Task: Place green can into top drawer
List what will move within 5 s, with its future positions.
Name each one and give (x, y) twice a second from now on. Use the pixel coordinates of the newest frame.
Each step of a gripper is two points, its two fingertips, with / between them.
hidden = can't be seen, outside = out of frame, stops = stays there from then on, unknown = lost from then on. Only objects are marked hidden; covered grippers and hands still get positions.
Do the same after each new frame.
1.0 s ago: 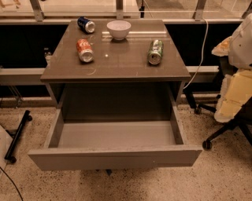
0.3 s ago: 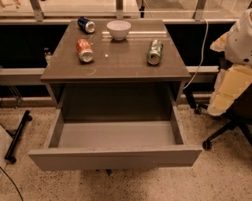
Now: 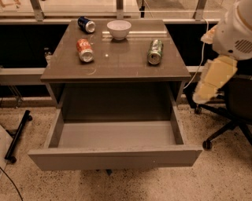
robot gripper with yellow fingers: (198, 100)/(198, 89) (181, 85)/(181, 76) (174, 80)/(175, 72) (162, 77)/(163, 69) (155, 75)/(156, 68) (151, 73)/(153, 66) (146, 71)/(150, 64) (139, 65)/(143, 59) (135, 63)/(140, 57) (135, 62)/(140, 56) (136, 60)/(141, 55)

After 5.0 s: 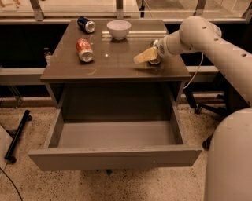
green can: (155, 52) (151, 50) (148, 48) (145, 49) (143, 55) (143, 67) (144, 89) (143, 105) (136, 110) (135, 116) (138, 123)
robot gripper with yellow fingers: (136, 60)/(141, 55) (139, 58)/(143, 50) (141, 55)/(146, 46) (143, 56)/(148, 45) (143, 65)/(150, 51) (143, 77)/(152, 61) (144, 99)/(153, 83) (142, 115)/(151, 100) (135, 118)/(143, 107) (133, 122)/(140, 113) (133, 128)/(141, 119)

